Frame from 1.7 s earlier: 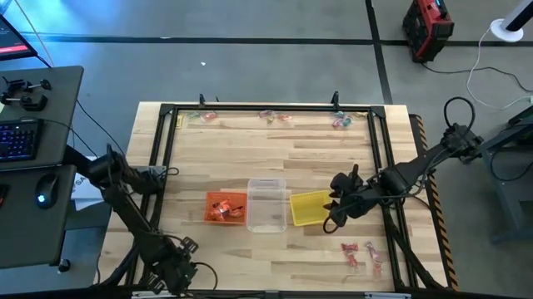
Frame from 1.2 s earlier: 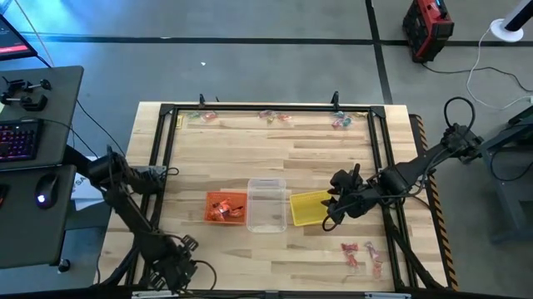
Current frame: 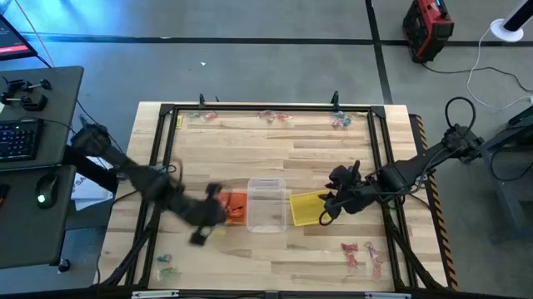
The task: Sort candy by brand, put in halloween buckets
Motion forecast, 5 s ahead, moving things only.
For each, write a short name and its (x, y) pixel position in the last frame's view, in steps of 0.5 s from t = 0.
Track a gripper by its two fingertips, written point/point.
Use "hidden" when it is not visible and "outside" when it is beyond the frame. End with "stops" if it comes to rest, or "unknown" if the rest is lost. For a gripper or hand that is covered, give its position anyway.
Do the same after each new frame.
small pale wrapped candy: (219, 232) (257, 221) (295, 210) (313, 215) stops
pastel candy roll: (372, 251) (372, 251) (372, 251) (372, 251) (372, 251) (372, 251) hidden hidden hidden hidden (316, 205)
robot's left gripper: (231, 219)/(231, 219) (295, 206)/(295, 206) (310, 202)/(310, 205) (304, 200)/(304, 211) (261, 178)/(262, 188) (243, 179)/(245, 187) (243, 180)/(245, 188) (241, 174)/(242, 182) (232, 155)/(233, 164) (234, 159)/(235, 167) (240, 151)/(243, 157)
robot's right gripper: (319, 196)/(325, 187) (312, 190)/(318, 182) (313, 180)/(319, 171) (314, 181)/(319, 173) (337, 222)/(344, 216) (369, 249)/(379, 243) (368, 251)/(377, 245) (371, 247)/(372, 246) (324, 212)/(325, 212) (319, 209)/(326, 204) (305, 162)/(316, 159)

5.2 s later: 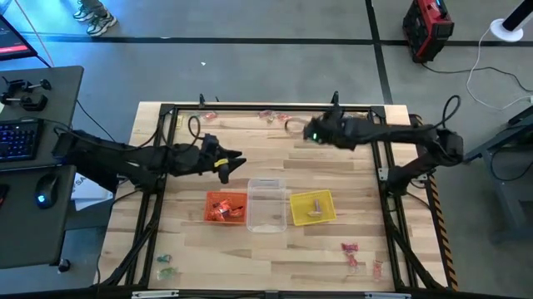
robot's left gripper: (242, 153)/(246, 159) (238, 127)/(241, 132) (234, 118)/(237, 123) (234, 119)/(237, 123) (234, 119)/(237, 124) (234, 118)/(237, 123) (234, 119)/(237, 123) (230, 121)/(234, 124) (215, 123)/(221, 126) (215, 126)/(221, 129) (219, 131)/(224, 134)
robot's right gripper: (316, 128)/(328, 129) (335, 119)/(346, 122) (331, 123)/(341, 126) (331, 121)/(340, 126) (331, 125)/(332, 125) (313, 152)/(313, 152) (315, 207)/(315, 206) (309, 196)/(312, 186) (309, 133)/(319, 128) (344, 108)/(349, 108) (360, 111)/(360, 111)

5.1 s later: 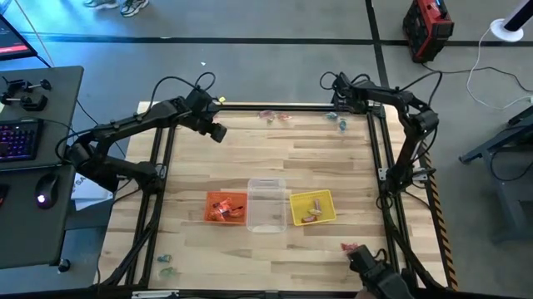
yellow wrapped candy: hidden hidden hidden (352, 116) (352, 121) (352, 125) (353, 130) (353, 129) hidden hidden hidden
robot's left gripper: (220, 131)/(225, 134) (220, 131)/(225, 134) (222, 128)/(227, 131) (223, 127)/(228, 130) (224, 127)/(228, 130) (225, 124)/(230, 127) (225, 124)/(230, 127) (225, 124)/(230, 127) (226, 124)/(230, 127) (227, 126)/(231, 129) (230, 125)/(234, 127)
robot's right gripper: (360, 111)/(360, 111) (356, 116)/(356, 116) (355, 107)/(355, 107) (356, 112)/(356, 112) (348, 120)/(348, 120) (346, 122)/(346, 122) (346, 123)/(350, 122) (346, 127)/(356, 125) (348, 130)/(353, 129) (349, 124)/(349, 124) (323, 183)/(323, 183)

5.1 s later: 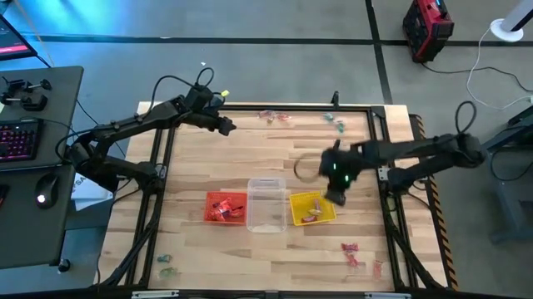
robot's left gripper: (231, 126)/(236, 128) (249, 151)/(251, 153) (237, 192)/(238, 197) (224, 165)/(228, 170) (199, 125)/(205, 125) (190, 113)/(190, 113) (178, 114)/(178, 114) (180, 116)/(180, 116) (178, 122)/(178, 122) (177, 126)/(177, 126) (197, 109)/(197, 109)
robot's right gripper: (326, 198)/(326, 198) (315, 206)/(315, 203) (301, 203)/(306, 194) (294, 190)/(299, 181) (295, 158)/(303, 151) (296, 129)/(303, 124) (297, 126)/(304, 122) (297, 125)/(304, 120) (296, 125)/(304, 122) (294, 130)/(301, 128) (294, 130)/(301, 126)

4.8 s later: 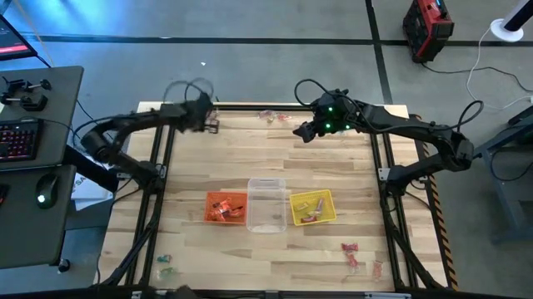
yellow wrapped candy: hidden (179, 122) (179, 122) (179, 122) (179, 123) (179, 124) (183, 132) (207, 153) hidden hidden (252, 150)
robot's left gripper: (200, 124)/(200, 124) (180, 106)/(180, 106) (180, 118)/(180, 118) (185, 112)/(185, 112) (178, 118)/(178, 118) (179, 118)/(179, 118) (185, 130)/(185, 130) (208, 150)/(208, 150) (247, 169)/(247, 169) (250, 144)/(250, 144) (242, 144)/(243, 146)

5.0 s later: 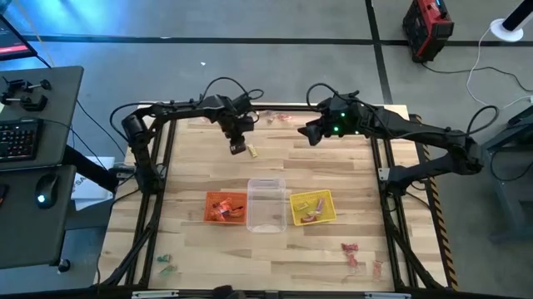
yellow wrapped candy: (252, 150) (252, 150) (252, 151) (252, 151) (252, 150) hidden hidden hidden (302, 213) stops
robot's left gripper: (242, 144)/(243, 146) (257, 138)/(255, 148) (254, 144)/(250, 154) (252, 146)/(248, 156) (245, 146)/(245, 147) (236, 155)/(236, 155) (287, 186)/(287, 186) (307, 205)/(307, 206) (300, 199)/(300, 209) (265, 167)/(270, 176) (251, 158)/(256, 168)
robot's right gripper: (299, 129)/(306, 125) (299, 129)/(306, 125) (299, 133)/(306, 127) (300, 134)/(306, 128) (300, 134)/(306, 128) (304, 139)/(310, 131) (318, 145)/(324, 135) (327, 140)/(333, 133) (324, 153)/(330, 145) (348, 197)/(352, 188) (353, 241)/(356, 230)

